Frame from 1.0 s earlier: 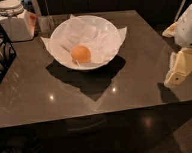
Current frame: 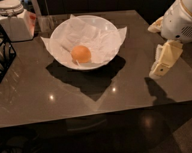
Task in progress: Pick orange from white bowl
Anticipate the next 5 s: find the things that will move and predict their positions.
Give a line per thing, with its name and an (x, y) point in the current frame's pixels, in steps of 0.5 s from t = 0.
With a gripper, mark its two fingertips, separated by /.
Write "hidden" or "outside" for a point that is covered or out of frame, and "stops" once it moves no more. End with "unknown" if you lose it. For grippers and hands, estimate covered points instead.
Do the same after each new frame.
robot gripper: (152, 77)/(148, 30) (135, 70)/(132, 28) (130, 68)/(128, 28) (119, 64)/(117, 28) (108, 59)/(107, 27) (102, 57)/(101, 29) (99, 54)/(99, 35) (93, 52)/(92, 34) (87, 51)/(85, 35) (83, 56)/(81, 40) (80, 60)/(79, 45)

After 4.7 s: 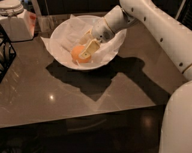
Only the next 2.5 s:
orange: (81, 55) (81, 55) (81, 56) (82, 56) (83, 55) (86, 49)
robot gripper: (81, 57)/(80, 42) (79, 62)/(78, 46) (79, 63)/(78, 47) (80, 63)/(79, 48) (82, 61)/(80, 47) (86, 56)/(83, 40)

